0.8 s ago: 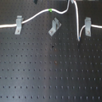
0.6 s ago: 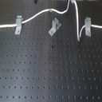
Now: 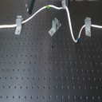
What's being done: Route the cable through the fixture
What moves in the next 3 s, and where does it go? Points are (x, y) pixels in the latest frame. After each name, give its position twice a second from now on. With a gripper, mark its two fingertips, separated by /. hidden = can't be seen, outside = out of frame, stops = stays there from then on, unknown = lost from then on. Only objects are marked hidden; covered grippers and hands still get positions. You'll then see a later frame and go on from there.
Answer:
white cable: (60, 9) (59, 8) (56, 10) (54, 13) (52, 15) (51, 15) (50, 16)
robot gripper: (64, 9)/(66, 7) (61, 10)/(63, 9) (56, 12)/(57, 10) (52, 15)/(53, 13) (50, 16)/(51, 14) (48, 16)/(49, 15) (47, 17)/(48, 15)

